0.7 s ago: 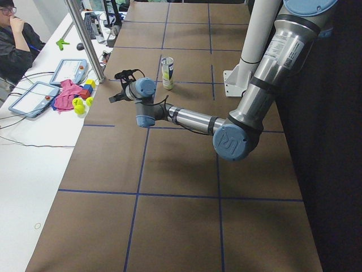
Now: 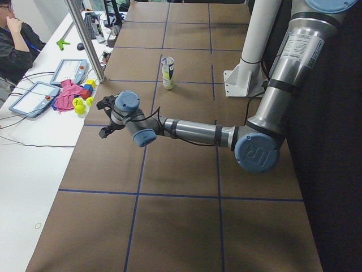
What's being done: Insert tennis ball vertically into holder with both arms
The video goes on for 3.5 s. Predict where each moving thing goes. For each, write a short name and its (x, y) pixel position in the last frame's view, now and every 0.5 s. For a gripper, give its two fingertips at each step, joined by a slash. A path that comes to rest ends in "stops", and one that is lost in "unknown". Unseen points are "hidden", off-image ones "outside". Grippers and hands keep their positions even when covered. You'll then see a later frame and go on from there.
robot's left gripper: (106, 137)/(121, 128) (114, 166)/(128, 153) (135, 186)/(144, 169) (159, 199)/(163, 179) (162, 200)/(167, 180) (166, 200)/(170, 180) (171, 203)/(175, 182) (171, 203)/(175, 182)

